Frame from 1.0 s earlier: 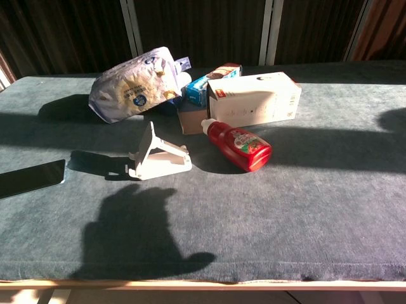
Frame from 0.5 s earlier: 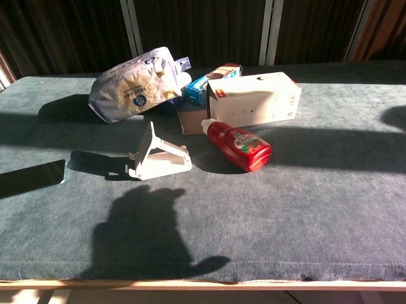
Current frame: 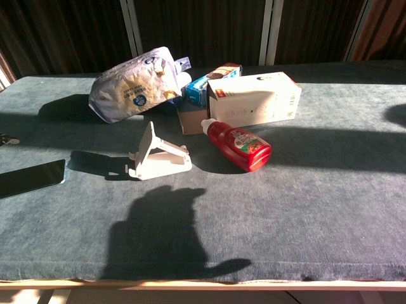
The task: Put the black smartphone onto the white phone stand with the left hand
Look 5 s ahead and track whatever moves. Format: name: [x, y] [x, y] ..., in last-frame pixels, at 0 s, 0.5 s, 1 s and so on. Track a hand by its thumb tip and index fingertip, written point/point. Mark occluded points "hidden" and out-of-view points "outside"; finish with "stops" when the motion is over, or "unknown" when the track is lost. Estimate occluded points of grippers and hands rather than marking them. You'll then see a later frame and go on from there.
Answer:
black smartphone: [25, 180] [25, 180] [25, 179] [26, 178] [27, 175] [35, 165] [43, 148] [36, 92] [95, 107] [123, 108] [139, 112]
left robot hand: [0, 196]/[19, 141] [24, 195]/[43, 146] [20, 197]/[36, 153] [24, 195]/[37, 160] [28, 191]/[41, 160] [39, 178]/[47, 150] [48, 158]/[53, 132] [43, 107]/[50, 87] [100, 122]/[101, 89] [130, 119]/[129, 92] [147, 123]/[146, 97]

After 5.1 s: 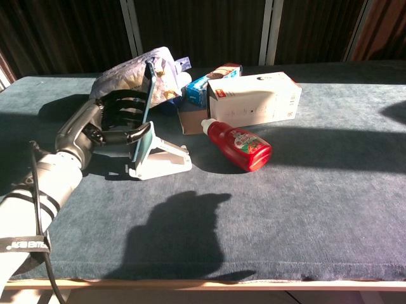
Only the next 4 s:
black smartphone: [142, 113] [145, 114] [145, 118] [146, 124] [145, 127] [148, 131] stops
left robot hand: [150, 124]/[149, 98] [154, 123]/[150, 99] [153, 127]/[150, 103] [153, 134]/[152, 110] [153, 137]/[152, 114] [154, 142]/[151, 116] [155, 146]/[139, 108] [150, 141]/[136, 93] [110, 123]/[101, 63]

